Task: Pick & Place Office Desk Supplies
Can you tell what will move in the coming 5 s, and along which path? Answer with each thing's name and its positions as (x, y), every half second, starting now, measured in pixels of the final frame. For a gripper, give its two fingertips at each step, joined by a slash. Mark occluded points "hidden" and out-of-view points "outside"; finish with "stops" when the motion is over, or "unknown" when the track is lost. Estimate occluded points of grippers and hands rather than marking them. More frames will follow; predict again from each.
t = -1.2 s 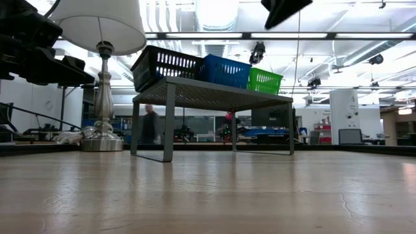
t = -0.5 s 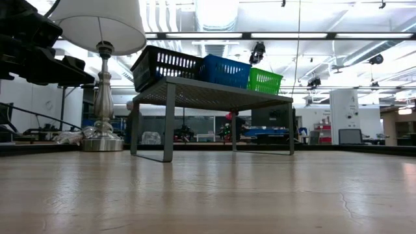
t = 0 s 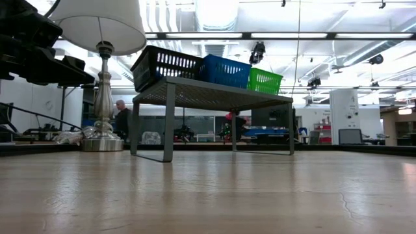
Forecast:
robot's right gripper: outside (296, 5)/(293, 7) (310, 37)/(310, 39) outside (354, 2)/(350, 3) (350, 32)/(347, 34) (377, 11)/(371, 15) (376, 19)/(370, 21) stops

